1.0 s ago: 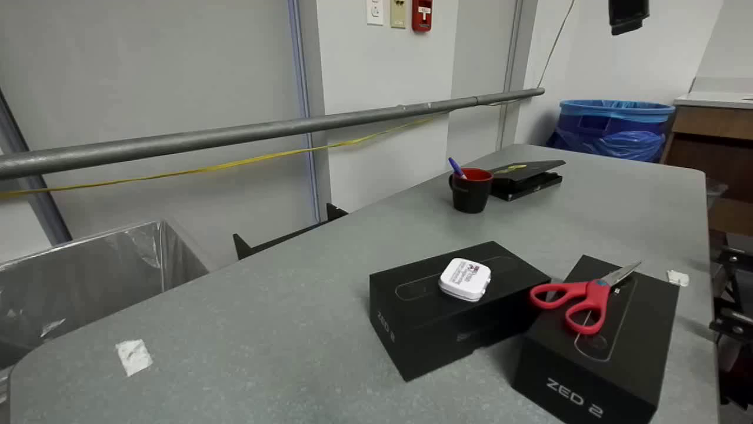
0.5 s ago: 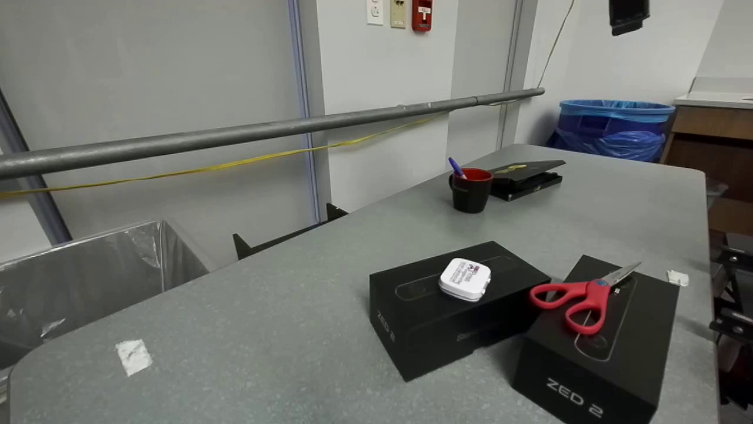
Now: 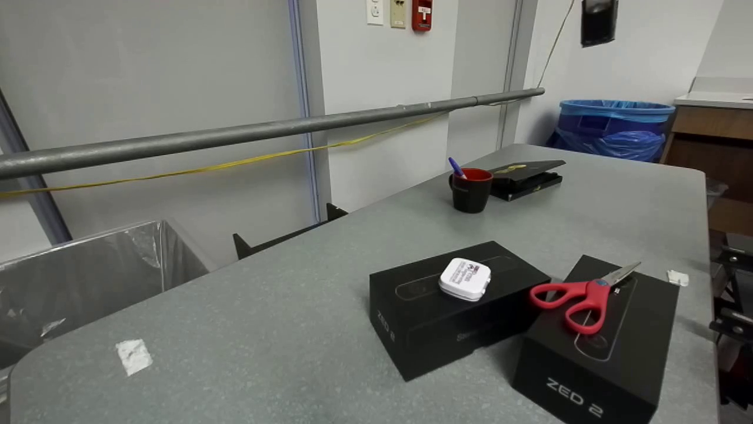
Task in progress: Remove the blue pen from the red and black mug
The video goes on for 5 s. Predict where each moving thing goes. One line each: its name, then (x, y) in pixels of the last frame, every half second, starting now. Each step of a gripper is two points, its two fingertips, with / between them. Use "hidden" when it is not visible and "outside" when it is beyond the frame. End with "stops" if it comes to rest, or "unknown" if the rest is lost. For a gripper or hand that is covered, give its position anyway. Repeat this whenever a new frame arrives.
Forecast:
gripper: (597, 41)/(592, 44) (554, 81)/(533, 88) (553, 83)/(532, 89) (532, 103)/(510, 116) (506, 134)/(482, 146) (506, 134)/(482, 146) (490, 143)/(464, 155) (469, 151)/(443, 162) (461, 157)/(436, 168) (453, 164)/(440, 169) (447, 163)/(444, 164)

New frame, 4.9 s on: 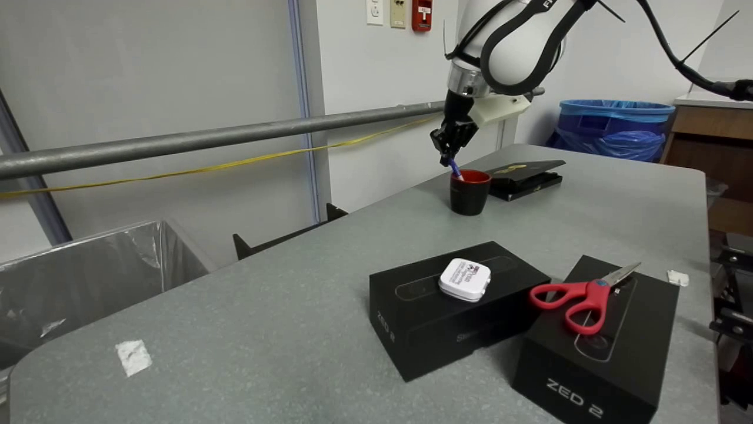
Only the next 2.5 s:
blue-capped marker pen: (464, 183) (461, 154) (464, 171) (471, 208) (476, 227) (473, 228)
gripper: (447, 163)/(444, 164) (445, 137)/(442, 138) (440, 118)/(437, 118) (443, 193)/(441, 195) (439, 215)/(436, 220) (435, 201)/(425, 222)

